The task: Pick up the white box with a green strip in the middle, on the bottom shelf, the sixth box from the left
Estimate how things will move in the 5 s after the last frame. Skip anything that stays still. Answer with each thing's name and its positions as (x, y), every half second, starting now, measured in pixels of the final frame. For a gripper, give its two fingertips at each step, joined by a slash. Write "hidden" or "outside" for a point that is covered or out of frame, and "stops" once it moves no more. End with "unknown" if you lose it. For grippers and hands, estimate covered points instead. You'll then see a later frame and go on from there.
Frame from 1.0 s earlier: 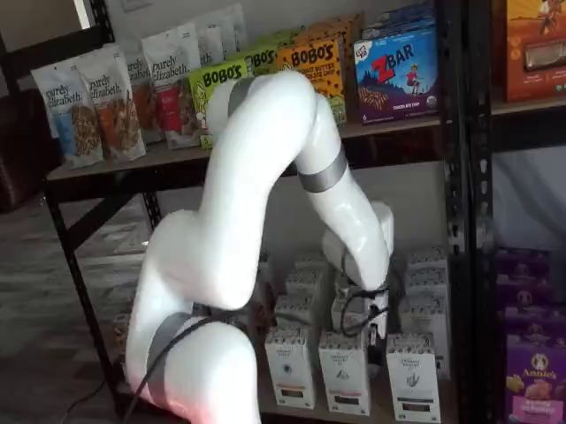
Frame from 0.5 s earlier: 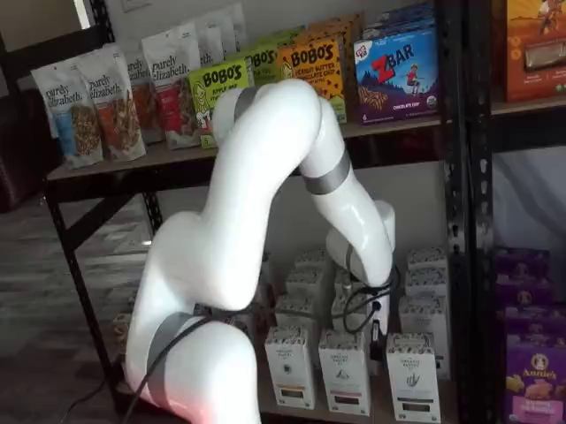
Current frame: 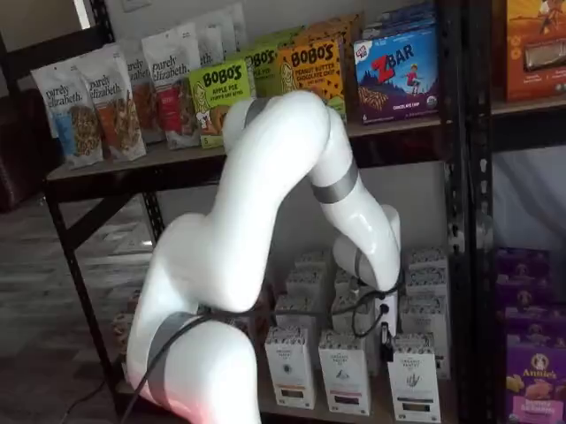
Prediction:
white box with green strip: (413, 378) (413, 378) (413, 378) (413, 378) (413, 378) (413, 378) (413, 378) (413, 378) (411, 381) (406, 390) (392, 387)
gripper: (386, 352)/(388, 320) (395, 351)/(396, 320) (400, 353)/(401, 323) (402, 358)/(402, 329) (403, 359)/(403, 329) (404, 361)/(404, 333) (404, 357)/(404, 332) (403, 358)/(404, 333) (403, 356)/(403, 336) (397, 365)/(398, 344) (385, 364)/(385, 340)

